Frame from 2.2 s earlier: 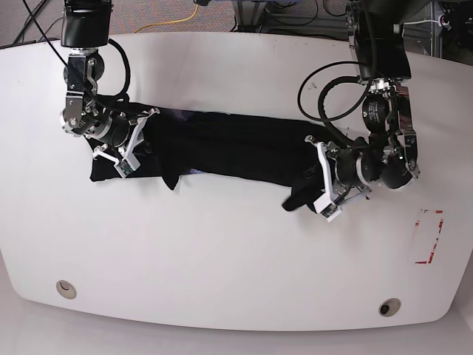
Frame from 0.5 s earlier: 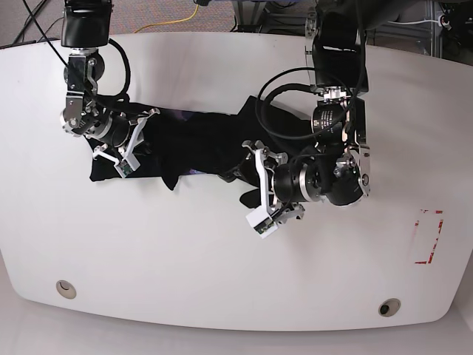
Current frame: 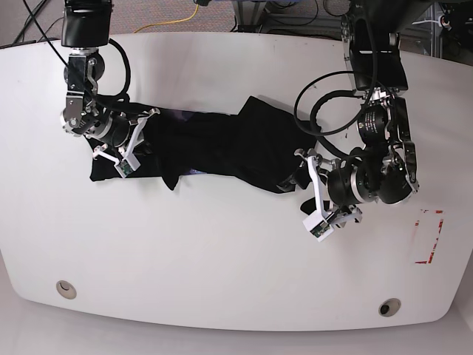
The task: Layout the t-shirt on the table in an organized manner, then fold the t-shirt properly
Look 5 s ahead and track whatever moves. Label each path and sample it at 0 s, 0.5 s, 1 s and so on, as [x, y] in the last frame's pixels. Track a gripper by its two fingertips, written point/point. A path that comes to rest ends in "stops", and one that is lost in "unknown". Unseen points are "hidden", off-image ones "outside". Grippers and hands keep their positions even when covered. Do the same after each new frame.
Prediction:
robot's left gripper: [295, 209]/[276, 189] [300, 190]/[282, 170] [232, 176]/[218, 151] [222, 170]/[211, 143] [227, 164]/[215, 140] [230, 174]/[217, 149] [237, 170]/[225, 146] [231, 163]/[220, 139] [227, 157]/[224, 148] [225, 161]/[222, 153] [215, 175]/[211, 166]

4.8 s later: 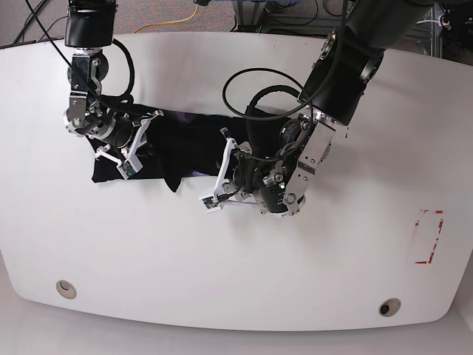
robot's left gripper: [221, 172]/[216, 164] [214, 176]/[210, 168] [220, 179]/[210, 160] [227, 173]/[218, 154] [229, 165]/[227, 159] [226, 173]/[224, 167] [218, 184]/[215, 179] [220, 187]/[217, 182] [229, 198]/[217, 178] [237, 180]/[224, 158] [236, 169]/[224, 147]

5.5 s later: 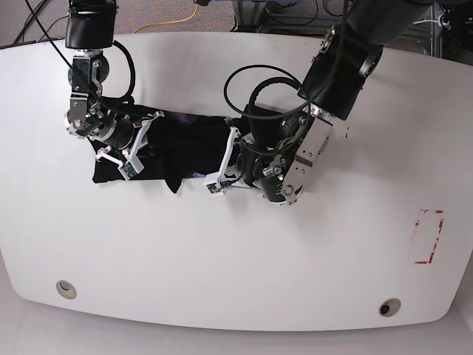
robot's left gripper: [224, 153]/[223, 151] [221, 168]/[220, 166] [219, 186]/[218, 184] [217, 179]/[216, 177] [215, 188]/[214, 186] [216, 191]/[215, 189] [221, 201]/[208, 185] [220, 230]/[204, 212] [257, 192]/[245, 173] [246, 167]/[235, 151] [250, 202]/[237, 184]

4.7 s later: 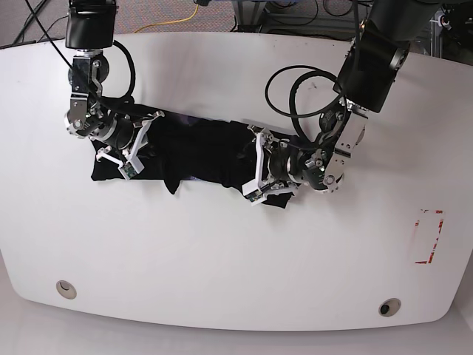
robot's left gripper: [246, 173]/[235, 157] [268, 219]/[253, 202] [295, 200]/[285, 189] [290, 182]/[286, 179] [282, 179]/[279, 177] [300, 170]/[297, 168] [311, 165]/[308, 162] stops
robot's right gripper: [157, 150]/[155, 151] [157, 150]/[155, 151] [157, 150]/[155, 151] [157, 150]/[155, 151] [157, 150]/[155, 151] [157, 150]/[154, 151] [156, 151]/[154, 153] [137, 172]/[116, 182] [91, 165]/[54, 164] [98, 147]/[73, 139] [104, 148]/[81, 140]

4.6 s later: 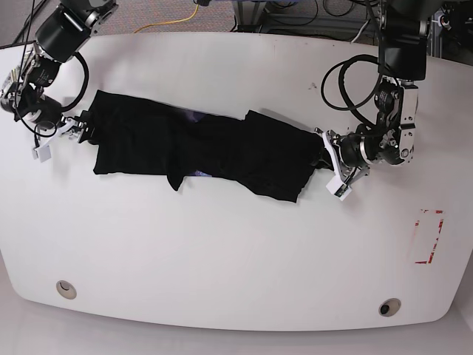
black t-shirt: [206, 146] [206, 146] [206, 146] [207, 146] [210, 148] [212, 158] [220, 164] [230, 169] [232, 173] [233, 172] [246, 166]
robot's left gripper: [311, 164]/[308, 162] [311, 164]/[308, 162] [311, 164]/[308, 162] [311, 164]/[308, 162] [310, 164]/[307, 162] [305, 165]/[302, 163] [301, 166]/[297, 164] [288, 164]/[284, 163] stops
robot's right gripper: [99, 144]/[76, 135] [108, 148]/[85, 139] [132, 148]/[110, 142] [134, 146]/[117, 141] [137, 138]/[134, 138] [147, 163]/[145, 163] [182, 177]/[180, 178] [209, 183]/[207, 184] [218, 196]/[216, 197] [258, 188]/[241, 198] [297, 195]/[275, 210]

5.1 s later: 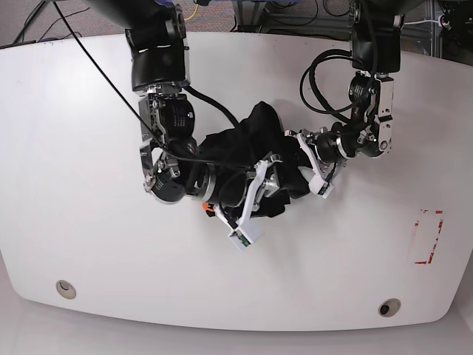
black t-shirt: [248, 166] [244, 165] [244, 165] [245, 166] [245, 167] [246, 168] [246, 169] [248, 171] [249, 177] [249, 185] [249, 186]
robot's left gripper: [288, 163]/[284, 162] [288, 164]/[284, 163] [300, 177]/[286, 171] [351, 218]/[332, 215] [386, 194]/[368, 191] [394, 162]/[374, 158] [387, 155]/[368, 151] [386, 156]/[367, 152] [381, 149]/[362, 146] [376, 151]/[357, 147] [364, 152]/[344, 146]
robot's right gripper: [304, 198]/[283, 213] [255, 199]/[233, 213] [226, 199]/[207, 213] [228, 196]/[209, 212] [277, 198]/[249, 231] [277, 197]/[257, 231] [268, 183]/[249, 215] [265, 190]/[258, 200] [273, 202]/[268, 211] [260, 217]/[254, 225] [274, 205]/[247, 232]

